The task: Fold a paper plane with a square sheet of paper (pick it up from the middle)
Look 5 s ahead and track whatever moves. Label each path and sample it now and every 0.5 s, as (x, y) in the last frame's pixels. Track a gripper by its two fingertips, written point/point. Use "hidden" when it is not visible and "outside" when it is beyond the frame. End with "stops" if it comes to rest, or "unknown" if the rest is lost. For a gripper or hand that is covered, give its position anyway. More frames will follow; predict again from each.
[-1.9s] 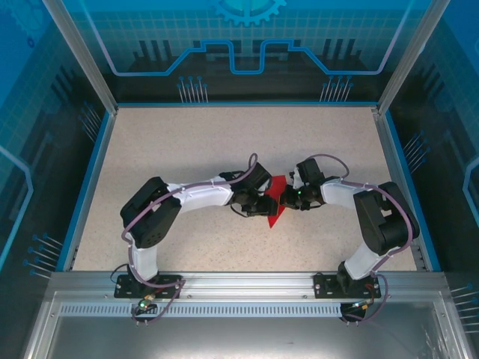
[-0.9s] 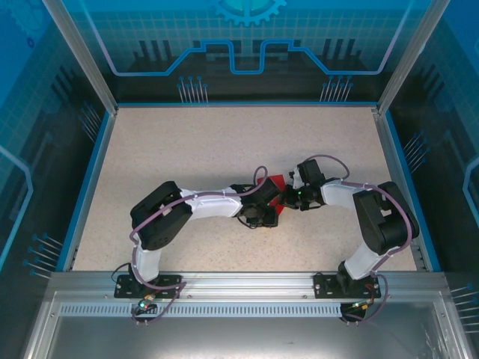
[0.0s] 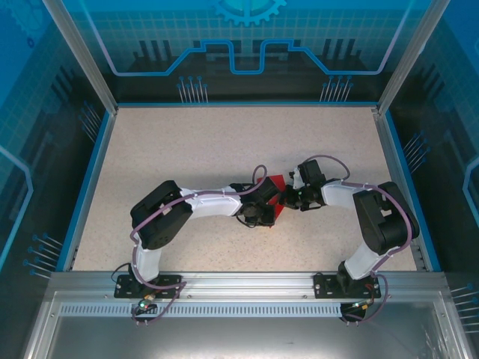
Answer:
robot's left gripper: (267, 223)/(270, 223) (267, 222)/(269, 223) (266, 222)/(267, 222) (265, 213)/(268, 213) (277, 213)/(279, 213) (273, 221)/(274, 221) (269, 219)/(271, 219) stops

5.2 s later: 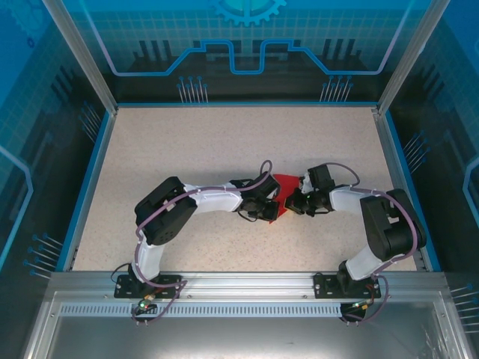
robot's left gripper: (272, 217)/(272, 217) (272, 217)/(272, 217) (271, 218)/(271, 218) (270, 219)/(271, 219) (270, 220)/(271, 220) (265, 228)/(266, 229) (255, 235)/(256, 236) (273, 213)/(274, 213) (276, 212)/(279, 213) (274, 209)/(276, 210) (271, 210)/(272, 210)
robot's right gripper: (286, 206)/(286, 206) (293, 200)/(293, 200) (296, 195)/(296, 195) (279, 205)/(279, 205) (279, 206)/(279, 206) (280, 206)/(280, 206) (281, 205)/(281, 205) (288, 200)/(291, 202) (291, 205)/(296, 208) (289, 206)/(295, 210) (287, 203)/(292, 207)

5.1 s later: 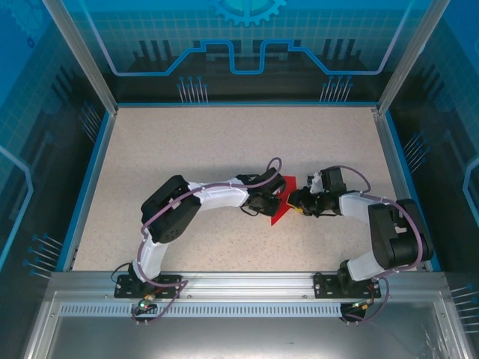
robot's left gripper: (271, 209)/(272, 210) (271, 209)/(272, 209) (272, 205)/(273, 205) (272, 204)/(272, 204) (272, 206)/(272, 206) (273, 205)/(273, 205) (273, 205)/(273, 205) (273, 205)/(273, 205) (273, 204)/(273, 205) (269, 204)/(269, 205) (268, 200)/(268, 200)
robot's right gripper: (287, 202)/(291, 206) (287, 202)/(289, 204) (289, 204)/(289, 204) (289, 205)/(289, 205) (287, 203)/(287, 203) (284, 200)/(284, 200) (281, 198)/(281, 198) (279, 198)/(279, 198) stops

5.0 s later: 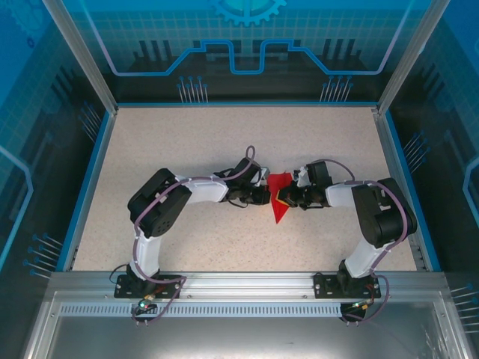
robot's left gripper: (268, 200)/(268, 200) (271, 198)/(271, 198) (271, 198)/(271, 198) (270, 197)/(270, 197) (268, 190)/(272, 190) (269, 184)/(276, 183) (267, 185)/(275, 185) (266, 189)/(272, 189) stops

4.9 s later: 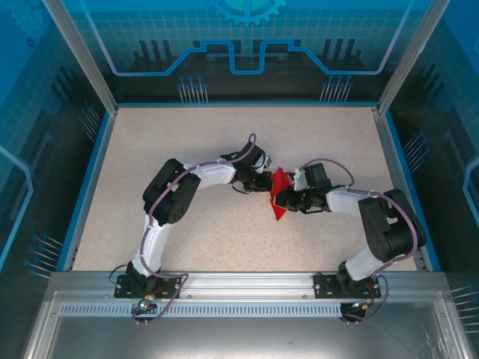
robot's left gripper: (269, 190)/(269, 190) (269, 189)/(269, 189) (269, 189)/(269, 189) (269, 189)/(269, 189) (265, 184)/(269, 184) (269, 176)/(273, 176) (273, 190)/(274, 190) stops
robot's right gripper: (274, 202)/(276, 203) (274, 206)/(275, 207) (273, 207)/(274, 208) (273, 208)/(274, 208) (272, 207)/(273, 207) (272, 207)/(273, 207) (272, 207)/(273, 207) (273, 207)/(274, 208) (275, 207)/(276, 208) (273, 211)/(274, 211) (273, 213)/(275, 213)

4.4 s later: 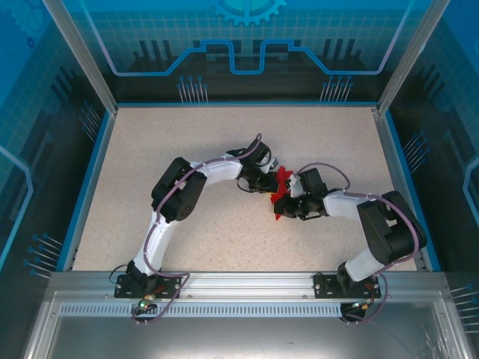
robot's left gripper: (275, 193)/(275, 193) (274, 193)/(275, 193) (275, 193)/(275, 193) (275, 193)/(275, 193) (275, 193)/(275, 193) (275, 193)/(275, 193) (274, 192)/(277, 192) (268, 184)/(272, 184) (277, 214)/(278, 214) (279, 221)/(279, 221) (279, 220)/(279, 220)

